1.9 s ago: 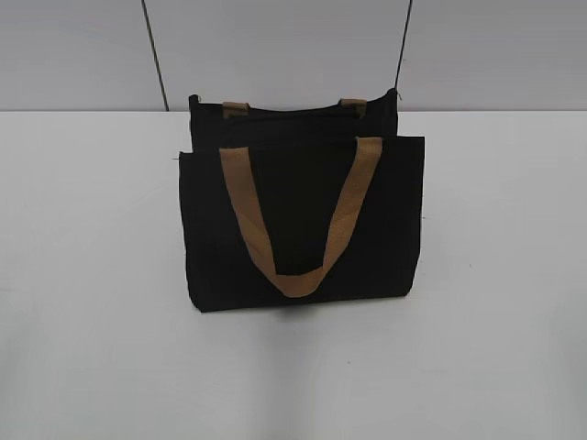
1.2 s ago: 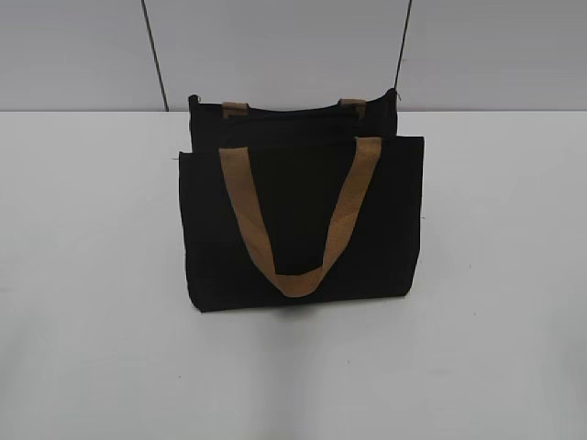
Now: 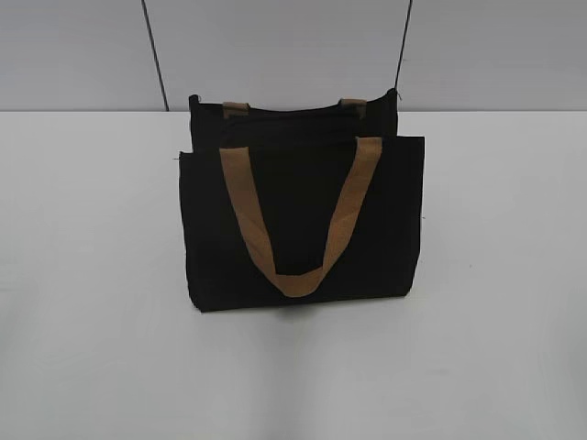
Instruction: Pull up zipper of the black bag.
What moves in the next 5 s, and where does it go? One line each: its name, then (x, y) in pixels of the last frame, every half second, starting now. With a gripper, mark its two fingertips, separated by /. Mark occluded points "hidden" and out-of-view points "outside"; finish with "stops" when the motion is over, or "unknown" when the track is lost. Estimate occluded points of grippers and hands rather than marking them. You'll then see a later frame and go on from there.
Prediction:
robot's left gripper: outside outside (14, 109)/(65, 125) (128, 204)/(158, 230) (177, 206)/(199, 234) (200, 211)/(218, 242) (210, 207)/(225, 234) (225, 223)/(229, 231) (210, 190)/(213, 194) (152, 93)/(156, 98) (132, 84)/(137, 88)

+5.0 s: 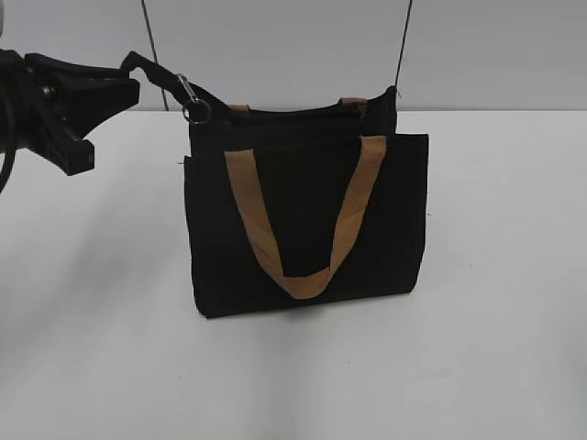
robot's right gripper: outside outside outside (401, 147)/(442, 118) (207, 141)/(245, 113) (185, 143)/(220, 113) (168, 141)/(198, 113) (171, 141)/(188, 126) (172, 145)/(190, 132) (180, 139)/(180, 139) (180, 134)/(181, 133)

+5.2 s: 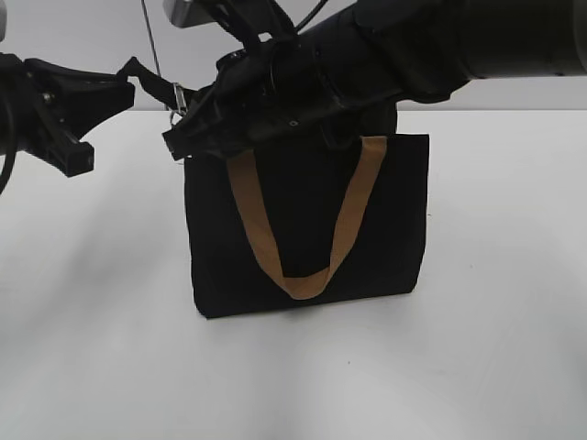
black tote bag with tan handles: (304, 205) (304, 205) (305, 204) (311, 200) (313, 197) (309, 198) (308, 197) (305, 200) (301, 207) stops
robot's left gripper: (130, 90)/(132, 92) (130, 90)/(131, 92) (119, 68)/(121, 70) (111, 57)/(113, 59) (89, 46)/(91, 48) (84, 49)/(86, 51) (84, 49)/(86, 51) (81, 48)/(83, 50) (30, 50)/(81, 71) outside/(16, 192) outside/(35, 224)
robot's right gripper: (180, 135)/(182, 134) (183, 122)/(183, 122) (247, 122)/(247, 122) (296, 129)/(296, 129) (359, 108)/(359, 108) (397, 110)/(397, 110) (418, 113)/(418, 113) (401, 106)/(414, 106) (384, 92)/(425, 95) (432, 106)/(476, 98) (574, 161)/outside

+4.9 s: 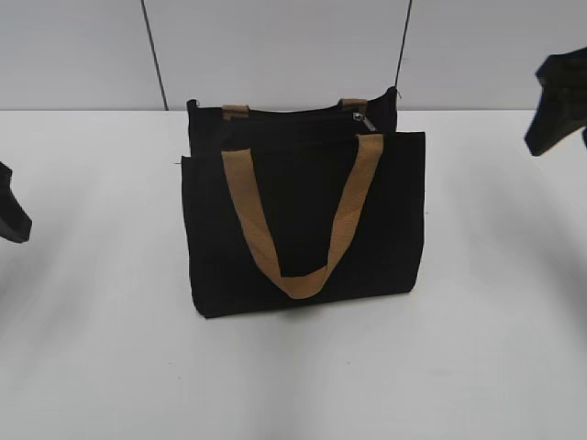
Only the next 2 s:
robot's left gripper: outside/(31, 232) outside/(15, 225) outside outside outside
robot's right gripper: (532, 149)/(584, 148) outside outside outside outside

